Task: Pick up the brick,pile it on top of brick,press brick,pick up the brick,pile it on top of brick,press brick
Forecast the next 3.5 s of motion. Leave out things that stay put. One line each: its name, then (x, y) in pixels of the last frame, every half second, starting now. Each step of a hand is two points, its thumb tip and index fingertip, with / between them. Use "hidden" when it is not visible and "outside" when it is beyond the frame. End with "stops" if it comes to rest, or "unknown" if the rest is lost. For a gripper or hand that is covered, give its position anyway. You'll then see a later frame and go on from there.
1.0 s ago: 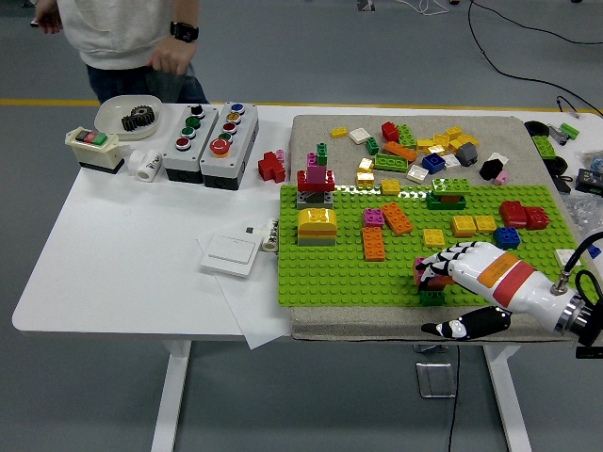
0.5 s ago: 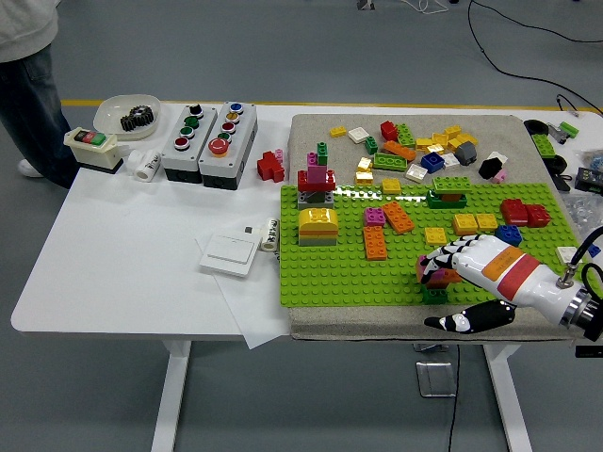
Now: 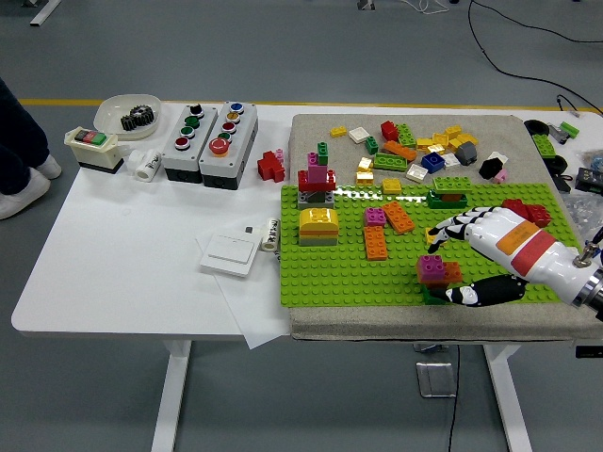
white five-fingered robot hand: (430, 292)/(430, 251) (491, 185)/(507, 158) (549, 130)/(559, 123) outside outside outside outside outside

